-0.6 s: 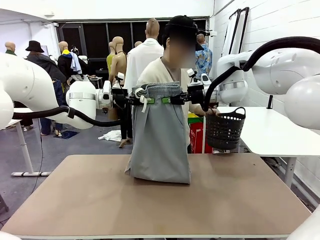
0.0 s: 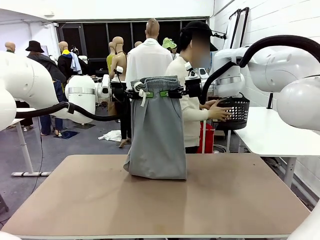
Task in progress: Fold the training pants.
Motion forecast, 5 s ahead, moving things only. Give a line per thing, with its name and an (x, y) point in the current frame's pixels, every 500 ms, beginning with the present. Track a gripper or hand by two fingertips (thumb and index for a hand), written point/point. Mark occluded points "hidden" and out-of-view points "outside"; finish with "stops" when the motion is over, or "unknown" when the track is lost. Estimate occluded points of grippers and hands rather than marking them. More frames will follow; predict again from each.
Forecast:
grey training pants: (157, 129) (156, 125) (155, 121) (155, 118) (158, 130) (158, 134) (156, 143) (156, 143) (157, 152) (157, 163) (156, 166)
black plastic basket: (231, 113) (243, 115) (255, 116) stops
hand on the left: (215, 101)/(221, 103) (229, 102)/(234, 104) (242, 104)/(246, 106) (239, 104)/(242, 112) outside outside outside outside outside outside outside
hand on the right: (219, 101)/(232, 108) (235, 102)/(247, 109) (251, 104)/(262, 109) (251, 104)/(259, 109) (219, 141)/(217, 147) (211, 151)/(210, 157) (212, 152)/(210, 158) (204, 152)/(202, 158) (208, 152)/(206, 158) outside outside
robot's left gripper: (153, 94)/(153, 94) (153, 95)/(153, 94) (155, 86)/(155, 85) (156, 84)/(155, 84) (156, 100)/(156, 99) (155, 106)/(155, 106) (153, 118)/(153, 118) (153, 119)/(153, 119) (153, 129)/(153, 129) (153, 144)/(153, 145) (152, 146)/(152, 147)
robot's right gripper: (161, 93)/(160, 94) (161, 94)/(161, 94) (159, 85)/(159, 85) (157, 83)/(157, 83) (159, 98)/(159, 99) (159, 107)/(159, 107) (161, 120)/(161, 120) (161, 120)/(161, 120) (162, 130)/(162, 130) (163, 145)/(163, 145) (162, 147)/(162, 147)

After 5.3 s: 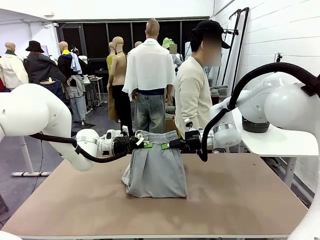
grey training pants: (156, 166) (156, 166) (156, 168) (156, 170) (156, 173) (156, 174) (156, 174) stops
robot's left gripper: (152, 146)/(153, 147) (153, 147)/(153, 148) (154, 148)/(154, 150) (155, 152)/(155, 153) (154, 157)/(154, 158) (155, 158)/(155, 159) (155, 159)/(155, 161) (156, 161)/(155, 162) (155, 162)/(155, 163) (150, 158)/(148, 166) (142, 153)/(139, 168)
robot's right gripper: (162, 148)/(162, 147) (162, 148)/(162, 147) (162, 150)/(162, 150) (163, 154)/(162, 153) (162, 158)/(162, 158) (163, 159)/(163, 158) (163, 161)/(163, 160) (164, 163)/(163, 162) (164, 163)/(164, 162) (173, 166)/(170, 160) (184, 164)/(177, 154)

